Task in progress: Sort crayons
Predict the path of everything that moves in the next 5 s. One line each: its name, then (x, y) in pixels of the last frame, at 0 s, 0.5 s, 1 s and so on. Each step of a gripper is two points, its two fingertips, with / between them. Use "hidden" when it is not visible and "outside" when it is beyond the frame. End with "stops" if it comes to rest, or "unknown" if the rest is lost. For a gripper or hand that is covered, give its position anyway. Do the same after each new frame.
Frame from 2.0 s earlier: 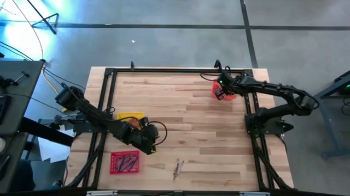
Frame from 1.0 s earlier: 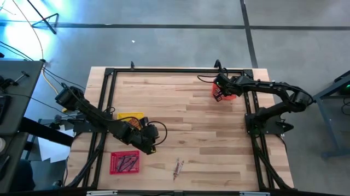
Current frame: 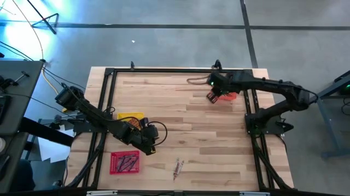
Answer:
robot's left gripper: (158, 133)/(159, 137) (157, 134)/(158, 138) (151, 139)/(152, 143) (150, 142)/(151, 146) (150, 144)/(150, 148) (150, 143)/(150, 148) (150, 143)/(151, 147) (150, 142)/(151, 147) (152, 141)/(152, 145) (153, 139)/(154, 144) (155, 134)/(156, 138)
robot's right gripper: (215, 90)/(217, 88) (193, 137)/(193, 133) (184, 157)/(183, 154) (185, 172)/(183, 169) (182, 168)/(180, 165) (182, 168)/(180, 165) (182, 168)/(181, 165) (184, 167)/(184, 167) (197, 135)/(197, 135) (222, 89)/(222, 89) (222, 82)/(222, 82)

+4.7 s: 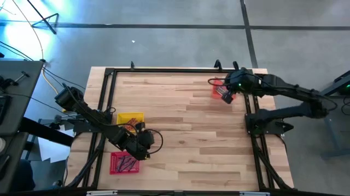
robot's left gripper: (154, 138)/(154, 142) (155, 132)/(156, 136) (157, 129)/(158, 133) (157, 129)/(158, 132) (157, 129)/(158, 132) (157, 129)/(158, 132) (153, 131)/(154, 135) (154, 124)/(155, 128) (158, 126)/(158, 129) stops
robot's right gripper: (224, 84)/(224, 84) (224, 84)/(224, 84) (227, 86)/(227, 86) (228, 88)/(228, 88) (228, 88)/(228, 88) (227, 89)/(229, 88) (218, 90)/(221, 88) (206, 105)/(208, 102) (206, 111)/(207, 108) stops

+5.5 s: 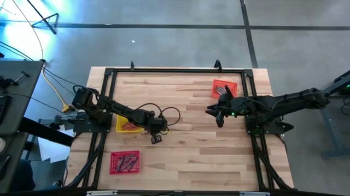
orange crayon: hidden (152, 133) hidden hidden hidden hidden (135, 122) (135, 122) (135, 122) (135, 122) hidden
robot's left gripper: (157, 131)/(157, 131) (162, 132)/(162, 132) (172, 130)/(172, 130) (167, 122)/(167, 122) (139, 106)/(139, 106) (131, 107)/(131, 107) (132, 111)/(132, 111) (132, 111)/(132, 111) (131, 112)/(132, 112) (133, 115)/(136, 117) (150, 133)/(151, 136)

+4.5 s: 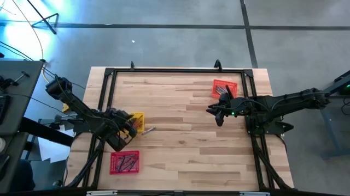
gray crayon: (148, 131) (148, 131) hidden hidden hidden hidden hidden (180, 121) (184, 121) (188, 122) (192, 124)
robot's left gripper: (133, 115)/(136, 117) (150, 133)/(151, 136) (151, 129)/(153, 132) (150, 127)/(151, 130) (150, 127)/(151, 131) (151, 129)/(151, 131) (151, 131)/(151, 131) (166, 127)/(166, 127) (188, 120)/(188, 120) (193, 121)/(193, 121) (194, 124)/(194, 124)
robot's right gripper: (207, 110)/(208, 107) (207, 110)/(208, 107) (207, 110)/(208, 107) (207, 110)/(209, 107) (207, 111)/(209, 107) (207, 111)/(209, 107) (207, 111)/(209, 107) (207, 113)/(209, 110) (207, 118)/(209, 114) (199, 125)/(200, 120) (189, 131)/(190, 125)

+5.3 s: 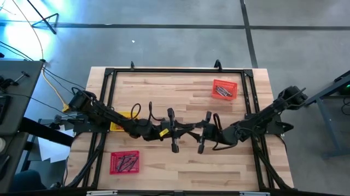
gray crayon: (192, 126) (192, 127) hidden hidden hidden hidden hidden hidden hidden (223, 91) (223, 91)
robot's left gripper: (194, 127)/(194, 127) (194, 128)/(194, 128) (193, 124)/(194, 130) (190, 129)/(192, 136) (190, 130)/(191, 137) (190, 130)/(192, 137) (190, 129)/(191, 136) (190, 129)/(191, 136) (187, 124)/(189, 131) (174, 124)/(177, 130) (174, 124)/(177, 130)
robot's right gripper: (185, 130)/(186, 125) (185, 127)/(185, 126) (191, 118)/(191, 118) (231, 93)/(231, 93) (227, 91)/(227, 91) (225, 89)/(225, 89) (225, 89)/(225, 89) (225, 92)/(226, 92) (225, 92)/(229, 90) (214, 98)/(216, 95) (212, 106)/(213, 102)

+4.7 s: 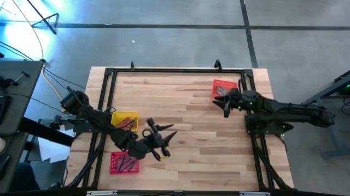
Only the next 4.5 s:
robot's left gripper: (174, 125)/(177, 131) (174, 124)/(177, 130) (173, 124)/(177, 130) (173, 125)/(176, 131) (173, 125)/(176, 131) (174, 125)/(177, 130) (176, 132)/(178, 138) (178, 139)/(179, 145) (176, 153)/(175, 160) (155, 139)/(155, 145)
robot's right gripper: (213, 101)/(214, 98) (212, 108)/(213, 105) (212, 112)/(212, 108) (212, 115)/(212, 111) (213, 117)/(213, 113) (214, 118)/(214, 114) (218, 115)/(218, 111) stops

